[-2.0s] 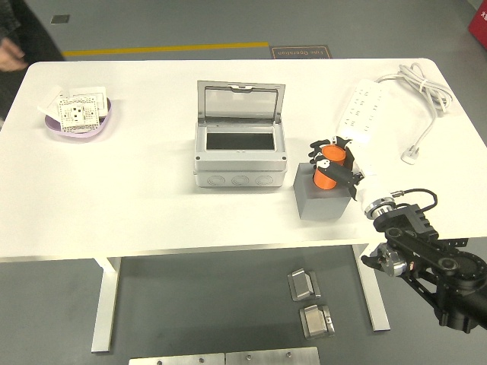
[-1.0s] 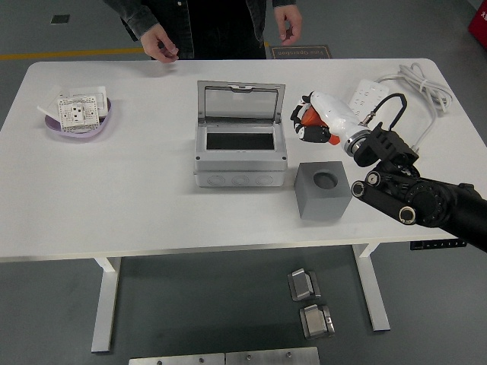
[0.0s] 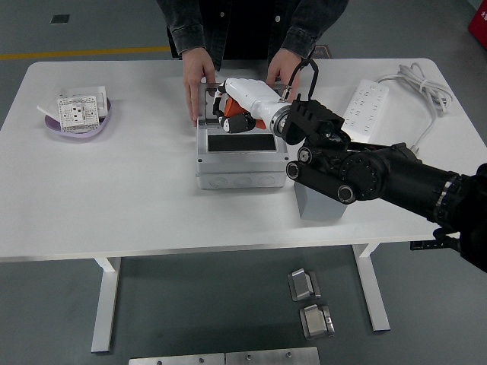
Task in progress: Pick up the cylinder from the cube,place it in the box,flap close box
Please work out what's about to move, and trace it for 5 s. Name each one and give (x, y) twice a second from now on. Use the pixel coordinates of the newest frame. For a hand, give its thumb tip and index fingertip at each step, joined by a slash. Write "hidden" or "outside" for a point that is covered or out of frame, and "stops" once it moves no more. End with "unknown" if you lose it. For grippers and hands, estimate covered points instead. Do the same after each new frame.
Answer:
orange cylinder: (245, 114) (250, 116) (252, 120) (259, 126) (259, 129) (259, 137) (259, 138) (257, 150) (260, 154) (269, 154) (269, 154)
gray box with clear hinged lid: (242, 138) (242, 138) (243, 138) (244, 141) (246, 144) (246, 144) (246, 144) (246, 144) (247, 148) stops
black and white robot hand: (222, 120)/(215, 112) (227, 121)/(220, 112) (228, 125)/(222, 117) (236, 130)/(231, 123) (236, 133)/(231, 125) (234, 140)/(229, 133) (233, 140)/(226, 116) (230, 163)/(228, 128) (222, 157)/(223, 122) (227, 145)/(229, 109) (227, 120)/(230, 80)
human hand on the left: (212, 91)/(198, 119) (222, 90)/(214, 112) (224, 92)/(219, 113) (224, 107)/(219, 119) (224, 111)/(219, 122) (224, 106)/(220, 122) (224, 106)/(220, 122) (224, 106)/(220, 122) (228, 107)/(224, 123) stops
human hand on the right: (269, 88)/(283, 104) (253, 85)/(264, 104) (249, 85)/(258, 107) (252, 89)/(261, 114) (254, 91)/(262, 117) (255, 90)/(262, 118) (255, 90)/(262, 118) (255, 90)/(263, 119) (259, 96)/(268, 119) (259, 95)/(268, 120) (267, 103)/(275, 127)

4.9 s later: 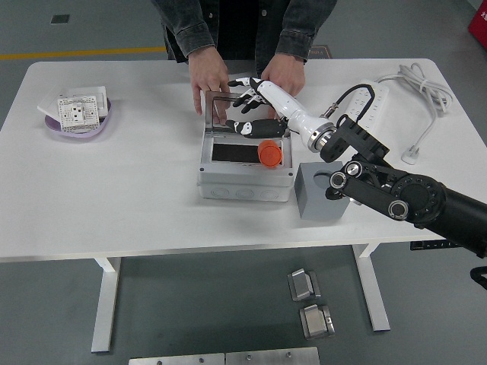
orange cylinder: (269, 154) (269, 154) (246, 155) (232, 155) stops
gray box with clear hinged lid: (247, 148) (247, 148) (247, 148) (247, 149) (247, 153) (247, 157) stops
black and white robot hand: (226, 123)/(228, 84) (231, 105)/(240, 66) (246, 91)/(261, 59) (249, 91)/(267, 62) (230, 110)/(242, 81) (216, 128)/(224, 97) (218, 142)/(224, 108) (217, 157)/(222, 122) (229, 160)/(233, 124) (286, 144)/(294, 114) (342, 130)/(331, 104)
human hand on the left: (228, 107)/(224, 124) (228, 106)/(224, 124) (227, 106)/(224, 124) (227, 106)/(224, 123) (227, 105)/(223, 115) (227, 105)/(223, 114) (228, 105)/(224, 119) (228, 106)/(224, 123) (229, 106)/(225, 125) (228, 105)/(225, 125) (214, 84)/(211, 101)
human hand on the right: (262, 94)/(271, 118) (290, 141)/(289, 161) (309, 144)/(307, 157) (321, 132)/(319, 141) (285, 109)/(292, 126) (265, 96)/(275, 118) (267, 99)/(273, 122) (268, 101)/(273, 124) (269, 101)/(272, 125) (269, 100)/(272, 126) (264, 98)/(272, 118)

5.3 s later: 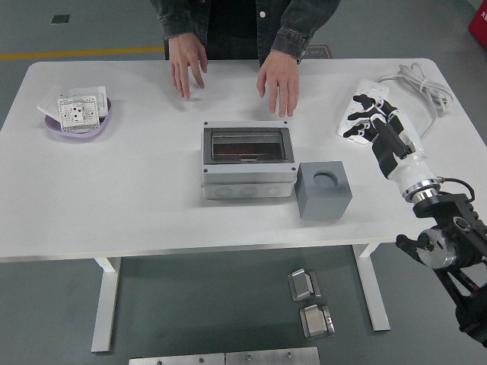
black and white robot hand: (376, 122)/(354, 97) (381, 134)/(363, 105) (437, 120)/(426, 90) (485, 112)/(478, 97) (479, 103)/(463, 85) (443, 94)/(408, 69) (435, 55)/(399, 58) (424, 59)/(406, 41) (423, 66)/(414, 24) (417, 73)/(404, 34) (399, 86)/(386, 41)
human hand on the left: (205, 71)/(203, 87) (103, 32)/(92, 46) outside outside outside outside outside outside outside outside outside
human hand on the right: (262, 97)/(272, 113) (170, 57)/(181, 72) (111, 59)/(145, 70) outside outside outside outside outside outside outside outside

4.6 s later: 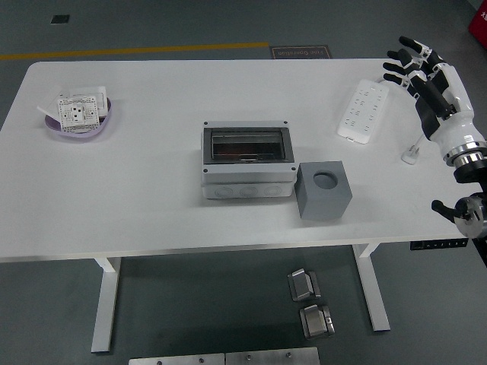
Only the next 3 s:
black and white robot hand: (413, 76)/(399, 39) (396, 89)/(383, 41) (385, 99)/(362, 57) (389, 110)/(370, 75) (409, 108)/(395, 74) (422, 96)/(412, 67) (398, 79)/(411, 68)

